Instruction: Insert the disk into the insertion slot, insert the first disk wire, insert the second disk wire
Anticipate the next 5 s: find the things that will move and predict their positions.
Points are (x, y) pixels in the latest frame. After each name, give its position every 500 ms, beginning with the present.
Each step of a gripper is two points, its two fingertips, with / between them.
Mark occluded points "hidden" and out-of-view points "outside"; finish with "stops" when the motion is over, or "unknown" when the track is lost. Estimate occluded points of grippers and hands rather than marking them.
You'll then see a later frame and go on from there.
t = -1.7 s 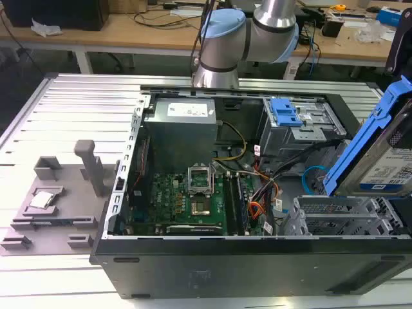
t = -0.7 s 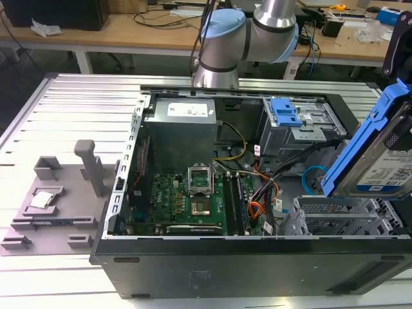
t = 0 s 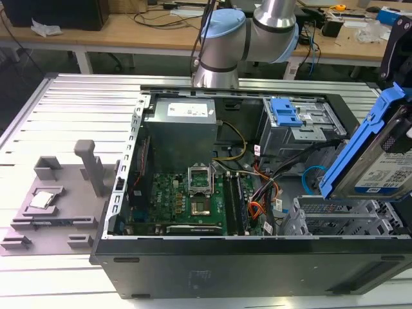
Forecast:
hard disk in blue caddy: (394, 149) (392, 153) (387, 157) (381, 161) (374, 165) (369, 169) (364, 173) (359, 177) (355, 181) (352, 185) (349, 188)
gripper: (377, 128)/(390, 146) (374, 131)/(387, 149) (371, 135)/(383, 153) (362, 146)/(373, 164) (355, 147)/(366, 165) (350, 148)/(360, 165) (346, 151)/(356, 168) (342, 158)/(351, 175) (338, 163)/(347, 180) (334, 170)/(342, 186) (331, 173)/(339, 190)

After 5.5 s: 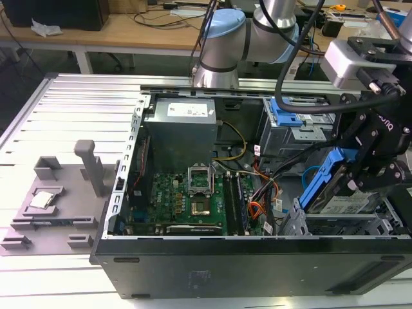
hard disk in blue caddy: (349, 189) (334, 207) (326, 218) stops
gripper: (331, 174)/(339, 190) (331, 173)/(339, 191) (330, 171)/(340, 192) (333, 179)/(336, 185) (334, 182)/(335, 182) (334, 182)/(335, 182) (339, 182)/(339, 182) (348, 182)/(348, 182) (357, 181)/(358, 182) (368, 178)/(368, 178) (369, 177)/(369, 178)

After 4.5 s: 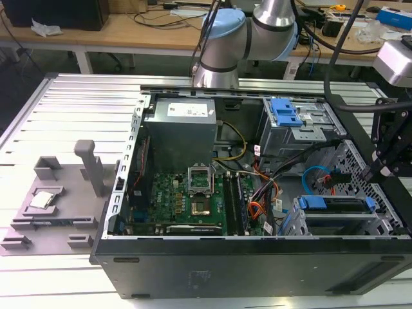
gripper: (368, 178)/(368, 178) (369, 177)/(369, 178) (369, 178)/(369, 178) (369, 178)/(369, 178) (369, 179)/(369, 179) (368, 180)/(368, 180) (366, 181)/(366, 181) (362, 175)/(362, 176) (359, 172)/(359, 172) (358, 171)/(358, 171) (355, 166)/(360, 175)

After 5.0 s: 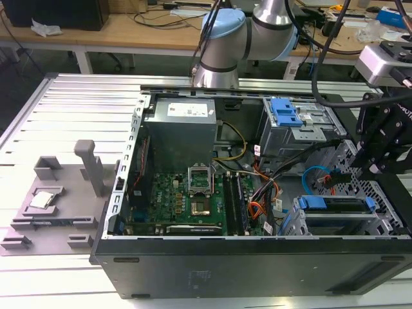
red-orange power cable with black plug: (335, 181) (335, 181) (335, 181) (335, 181) (335, 182) (335, 182) (338, 185) (340, 189) (341, 191) stops
gripper: (355, 166)/(360, 175) (347, 167)/(353, 178) (340, 170)/(346, 181) (337, 172)/(343, 183) (338, 174)/(342, 182) (339, 176)/(341, 180) (343, 180)/(345, 184) (346, 188)/(348, 193) (348, 190)/(350, 194) stops

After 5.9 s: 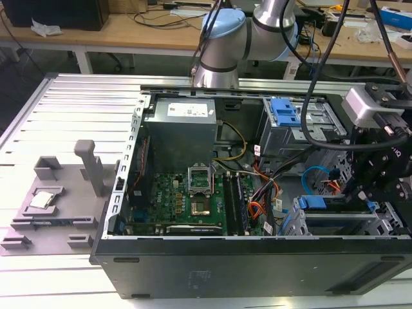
gripper: (347, 194)/(349, 198) (352, 185)/(356, 193) (359, 177)/(361, 179) (365, 170)/(366, 170) (365, 169)/(366, 170) (365, 169)/(366, 170) (363, 165)/(368, 174) (361, 163)/(369, 174) (352, 159)/(359, 170) (335, 162)/(341, 173) (328, 168)/(334, 179)

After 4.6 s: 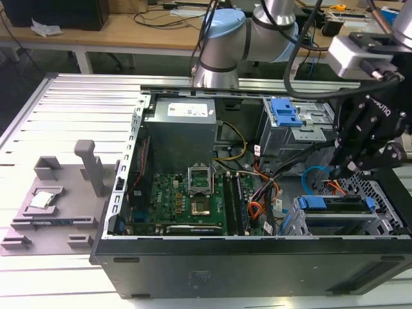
blue SATA data cable: (319, 177) (318, 177) (318, 176) (318, 176) (319, 176) (320, 178) (322, 180) (323, 182) stops
gripper: (332, 164)/(339, 175) (328, 168)/(334, 179) (328, 168)/(334, 179) (330, 172)/(332, 175) (333, 173)/(335, 176) (336, 181)/(339, 184) (336, 186)/(338, 189) (337, 189)/(339, 192) (337, 191)/(339, 194) stops

